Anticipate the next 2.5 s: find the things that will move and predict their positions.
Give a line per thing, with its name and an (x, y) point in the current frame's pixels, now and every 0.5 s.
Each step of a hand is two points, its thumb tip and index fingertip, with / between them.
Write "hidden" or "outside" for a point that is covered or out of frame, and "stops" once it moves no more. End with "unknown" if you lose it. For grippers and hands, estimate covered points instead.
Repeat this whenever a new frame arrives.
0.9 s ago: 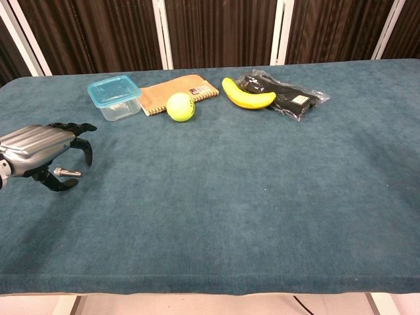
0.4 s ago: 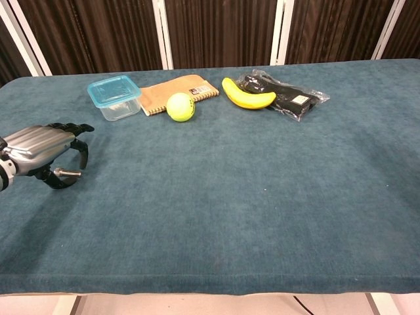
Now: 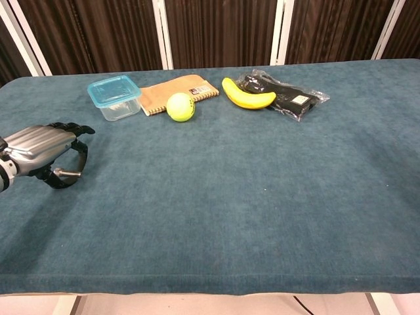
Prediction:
silver metal bolt: (67, 173) (70, 168) (67, 161) (60, 159) (56, 157) (53, 155)
robot hand: (77, 177)/(79, 171) (76, 171)/(77, 166) (69, 163)/(68, 157) (62, 159)/(60, 153) (57, 155)/(55, 149) (50, 155)/(59, 138)

